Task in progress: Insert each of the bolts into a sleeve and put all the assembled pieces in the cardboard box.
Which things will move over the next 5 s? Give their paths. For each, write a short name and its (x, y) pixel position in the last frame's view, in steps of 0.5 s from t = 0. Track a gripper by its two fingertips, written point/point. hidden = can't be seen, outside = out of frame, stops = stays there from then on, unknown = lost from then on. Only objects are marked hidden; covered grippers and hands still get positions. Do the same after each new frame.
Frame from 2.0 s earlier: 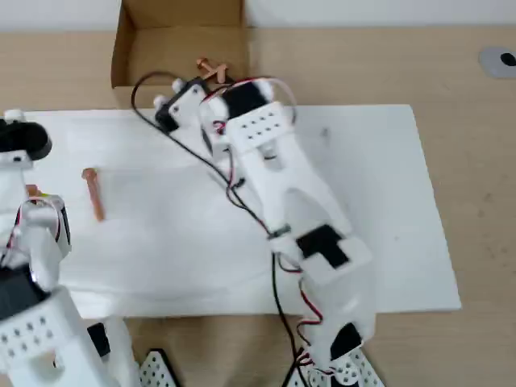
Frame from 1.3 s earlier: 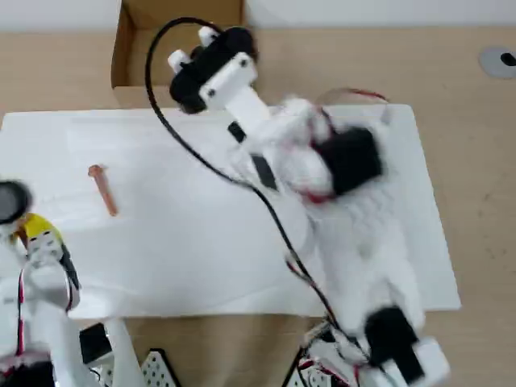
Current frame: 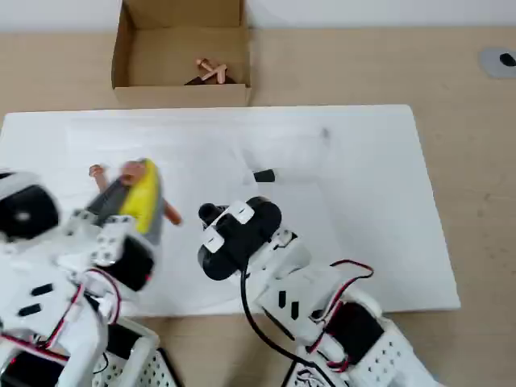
copper-coloured bolt: (151, 192) (164, 187) (163, 173) (167, 179) (173, 189) (177, 184) (187, 183) (200, 209) hidden hidden hidden
left gripper: (135, 168)/(148, 160) (157, 158)/(167, 156) (155, 144)/(165, 143) (158, 150)/(168, 148) (163, 160)/(173, 158) (168, 155)/(178, 152) (179, 155)/(189, 155) (198, 186)/(210, 187) (168, 198)/(206, 200) (78, 177)/(119, 168) (80, 178)/(117, 171)
right gripper: (202, 219)/(211, 206) (196, 220)/(205, 205) (196, 219)/(205, 205) (196, 219)/(205, 205) (196, 219)/(206, 205) (197, 219)/(206, 205) (198, 219)/(207, 205) (202, 219)/(213, 206) (202, 218)/(213, 205) (215, 145)/(229, 137) (208, 73)/(223, 67)

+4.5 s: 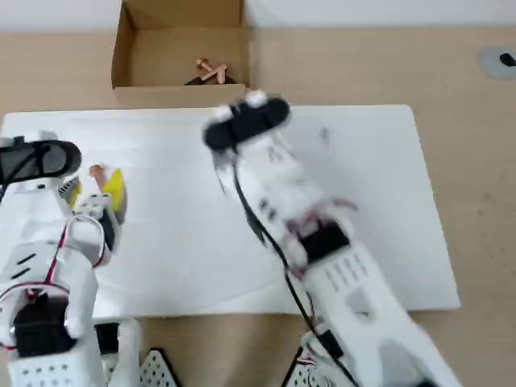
copper-coloured bolt: (102, 189) (102, 189) (102, 189) (102, 189) (102, 189) (102, 189) (102, 189) (106, 188) (89, 179) (63, 175) (57, 210)
left gripper: (78, 177)/(119, 168) (80, 178)/(117, 171) (85, 182)/(122, 176) (80, 185)/(116, 179) (73, 189)/(109, 181) (82, 169)/(115, 160) (83, 169)/(113, 159) (92, 171)/(110, 165) (79, 164)/(91, 160) (54, 160)/(67, 156) (51, 203)/(64, 199)
right gripper: (215, 145)/(229, 137) (208, 73)/(223, 67) (210, 65)/(225, 59) (212, 66)/(231, 59) (213, 67)/(239, 56) (229, 44)/(259, 31) (246, 47)/(276, 35) (246, 58)/(273, 42) (266, 68)/(294, 52) (289, 81)/(319, 70) (268, 127)/(295, 111)

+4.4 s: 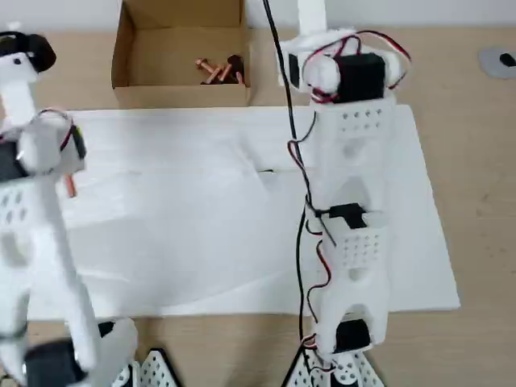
copper-coloured bolt: (64, 168) (58, 203) (53, 238) stops
black sleeve: (264, 176) hidden hidden hidden hidden hidden hidden hidden hidden (273, 145) hidden
left gripper: (55, 152)/(68, 148) (52, 194)/(64, 191) (48, 237)/(61, 234) (49, 237)/(62, 235) stops
right gripper: (293, 72)/(324, 62) (272, 118)/(300, 103) (252, 164)/(276, 143) (254, 174)/(278, 152) (255, 173)/(276, 152) (248, 150)/(265, 125) (244, 162)/(261, 135) (246, 173)/(266, 147) (255, 167)/(275, 143) (265, 161)/(283, 137) (279, 161)/(296, 136)

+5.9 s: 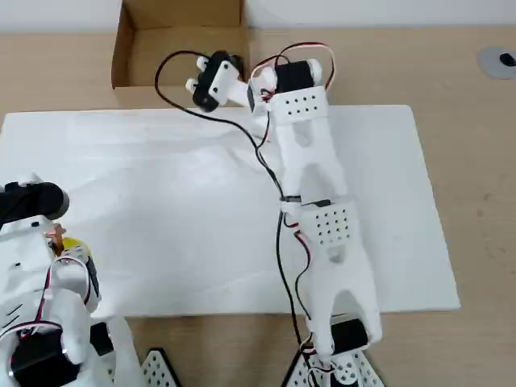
copper-coloured bolt: (56, 240) (56, 240) (58, 241) (58, 241) (58, 241) (57, 241) (54, 238) (70, 219) (96, 201) (135, 185) (184, 179)
left gripper: (52, 239)/(64, 237) (52, 239)/(64, 237) (53, 240)/(66, 239) (53, 240)/(66, 239) (53, 240)/(66, 239) (52, 238)/(65, 236) (50, 223)/(64, 220) (58, 207)/(75, 200) (79, 190)/(97, 182) (120, 170)/(137, 164) (172, 160)/(188, 158)
right gripper: (271, 145)/(288, 120) (272, 159)/(289, 135) (275, 154)/(284, 141) (267, 126)/(277, 113) (257, 89)/(268, 76) (236, 57)/(252, 43) (225, 160)/(241, 142) (204, 211)/(216, 190) (189, 240)/(200, 217) (182, 234)/(196, 211) (181, 231)/(197, 206)

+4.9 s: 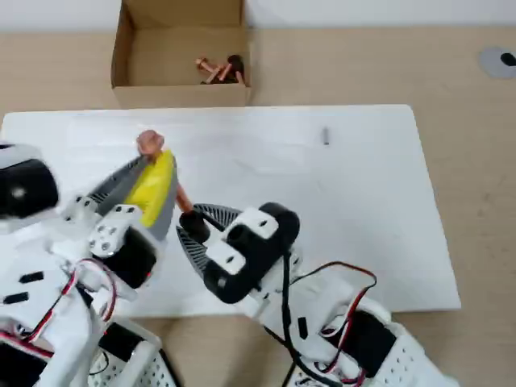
copper-coloured bolt: (166, 172) (195, 185) (166, 191) (170, 193) (175, 195) (183, 205) (194, 218) (194, 194) hidden hidden hidden
left gripper: (153, 154)/(169, 150) (184, 164)/(200, 165) (154, 174)/(171, 173) (159, 176)/(175, 175) (163, 178)/(180, 177) (173, 190)/(189, 189) (178, 208)/(198, 209) (164, 217)/(191, 224) (139, 224)/(165, 234) (103, 233)/(120, 231) (101, 222)/(116, 221)
right gripper: (177, 230)/(193, 206) (185, 232)/(199, 206) (177, 227)/(190, 206) (178, 228)/(191, 206) (178, 229)/(192, 206) (183, 229)/(194, 205) (190, 227)/(200, 203) (185, 199)/(198, 179) (172, 99)/(188, 86) (182, 29)/(197, 20) (190, 71)/(206, 61)

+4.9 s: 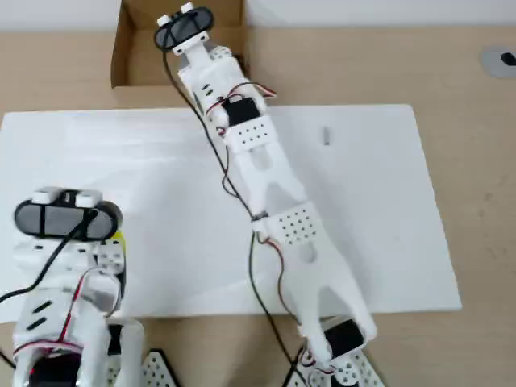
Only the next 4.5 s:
left gripper: (101, 223)/(115, 222) (103, 218)/(116, 217) (101, 222)/(114, 221) (97, 230)/(111, 229) (96, 233)/(110, 231) (98, 238)/(112, 236) (101, 245)/(116, 244) (105, 252)/(119, 251) stops
right gripper: (189, 69)/(203, 60) (194, 79)/(216, 66) (200, 74)/(227, 56) (215, 74)/(241, 56) (255, 139)/(272, 130) (274, 184)/(285, 179) (277, 215)/(288, 211) (281, 247)/(291, 243) stops

